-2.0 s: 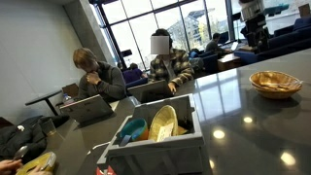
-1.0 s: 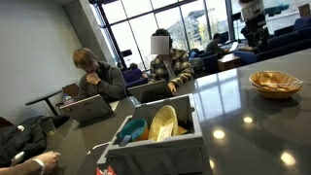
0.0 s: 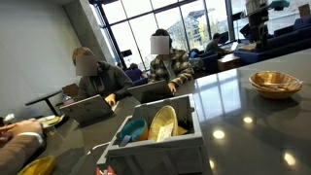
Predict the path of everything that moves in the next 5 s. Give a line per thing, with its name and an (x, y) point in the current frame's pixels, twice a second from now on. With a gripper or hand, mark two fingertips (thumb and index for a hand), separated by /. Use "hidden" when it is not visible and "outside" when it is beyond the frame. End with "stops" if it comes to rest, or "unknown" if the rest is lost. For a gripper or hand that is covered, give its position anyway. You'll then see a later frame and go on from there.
yellow-stained container lid: (47, 122) (77, 144) stops
metal spoon: (5, 122) hidden hidden hidden (34, 149) (37, 153) (25, 160) (18, 164) (18, 172) hidden hidden
robot gripper: (256, 52)/(266, 49) (253, 61)/(261, 60) (251, 64)/(259, 63) (256, 63)/(266, 64) (261, 65)/(272, 67) (265, 71)/(277, 73) (269, 78)/(280, 76) (265, 81)/(276, 78) (268, 82)/(280, 80) (270, 84)/(280, 81) (268, 84)/(278, 81)
hand on the left: (9, 133)/(15, 126) outside outside outside (19, 172)/(25, 163) (19, 171)/(26, 162) outside outside outside outside outside
hand on the right: (35, 121)/(42, 125) (59, 147)/(66, 147) outside outside (31, 142)/(36, 145) (34, 146)/(38, 146) (19, 154)/(24, 153) (11, 160)/(16, 159) (7, 172)/(13, 172) outside (4, 170)/(9, 173)

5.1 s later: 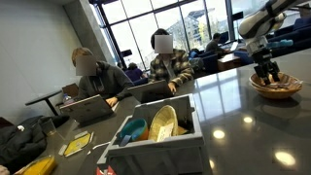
clear plastic utensil: (282, 85) (282, 85) (280, 86) (278, 87) (264, 77) (250, 65) (235, 55) (244, 42) (285, 32) (294, 31) (302, 31)
metal spoon: hidden (22, 172) (30, 166) (39, 158) (33, 163) (26, 168) (27, 166) (32, 167) (29, 163) (33, 164) (36, 165)
robot gripper: (267, 84)/(277, 81) (268, 87)/(279, 85) (268, 87)/(276, 86) (269, 87)/(271, 86) (256, 75)/(258, 74) (242, 62)/(244, 62) (229, 52)/(231, 53) (240, 40)/(242, 41) (280, 28)/(282, 29) outside outside
hand on the right: (4, 170)/(9, 173) (17, 166)/(22, 167) (26, 160)/(31, 159) (34, 153)/(38, 152) (28, 158)/(33, 157) (22, 163)/(28, 162) (21, 165)/(27, 165) (33, 160)/(39, 159) (21, 160)/(26, 158) (29, 158)/(35, 156) (37, 156)/(44, 153)

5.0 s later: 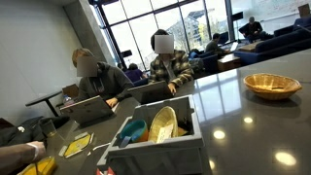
clear plastic utensil: (302, 31) hidden hidden hidden hidden (303, 46) (301, 44) hidden (302, 44) (296, 40) (298, 39)
metal spoon: (36, 165) hidden (28, 166) (37, 162) hidden (28, 165) (32, 168) (30, 166) (36, 163) (25, 170) hidden
hand on the right: (37, 156)/(44, 153) (28, 167)/(34, 165) (24, 161)/(29, 159) (32, 161)/(38, 159) (26, 167)/(32, 166) (23, 160)/(29, 158) (33, 161)/(39, 159) (24, 161)/(30, 159) (33, 157)/(39, 155) (26, 169)/(32, 167) (25, 168)/(31, 166)

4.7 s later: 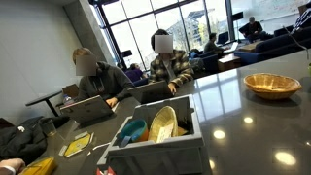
clear plastic utensil: (296, 42) (300, 36) (302, 38) (305, 42) (306, 43) (307, 44) hidden hidden hidden hidden hidden
metal spoon: (25, 170) hidden (26, 169) (29, 168) (29, 167) (30, 167) (30, 165) (30, 163) (31, 160) (29, 140) (25, 110)
robot gripper: (290, 33)/(292, 35) (295, 30)/(297, 32) (299, 33)/(301, 34) (303, 38)/(305, 39) (305, 40)/(307, 41) (307, 43)/(309, 44) outside outside outside outside outside
hand on the right: (18, 168)/(25, 166) (30, 168)/(36, 166) (16, 169)/(22, 167) (32, 157)/(38, 154) (30, 157)/(36, 156) (28, 157)/(35, 158) (26, 156)/(32, 157) (24, 153)/(30, 155) (34, 150)/(39, 154) (36, 131)/(40, 136) (30, 105)/(35, 109)

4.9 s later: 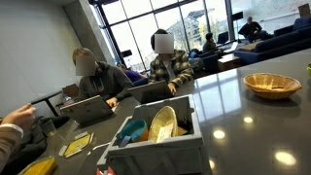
clear plastic utensil: hidden hidden hidden (307, 56) (307, 60) (307, 67) stops
metal spoon: (25, 110) hidden hidden hidden hidden hidden (5, 119) (19, 143) hidden hidden hidden
hand on the right: (30, 105)/(35, 109) outside outside outside (2, 107)/(6, 107) (3, 104)/(9, 106) (5, 114)/(8, 108) (12, 145)/(17, 140) outside outside outside

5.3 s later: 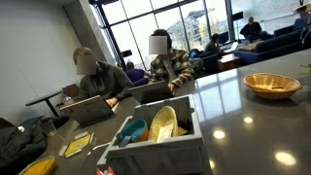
metal spoon: hidden hidden (34, 160) (27, 167) (14, 168) (5, 169) (7, 168) (24, 159) hidden hidden hidden
robot gripper: outside outside outside (309, 57)/(309, 55) (306, 60)/(309, 58) (304, 63)/(309, 61) (303, 64)/(309, 62) (304, 66)/(309, 65) (303, 68)/(309, 66) stops
hand on the right: outside outside (27, 157)/(32, 156) (22, 162)/(27, 159) (9, 162)/(12, 158) (1, 162)/(4, 157) (3, 161)/(7, 153) (21, 147)/(25, 142) (14, 126)/(17, 122) (1, 102)/(2, 99) outside

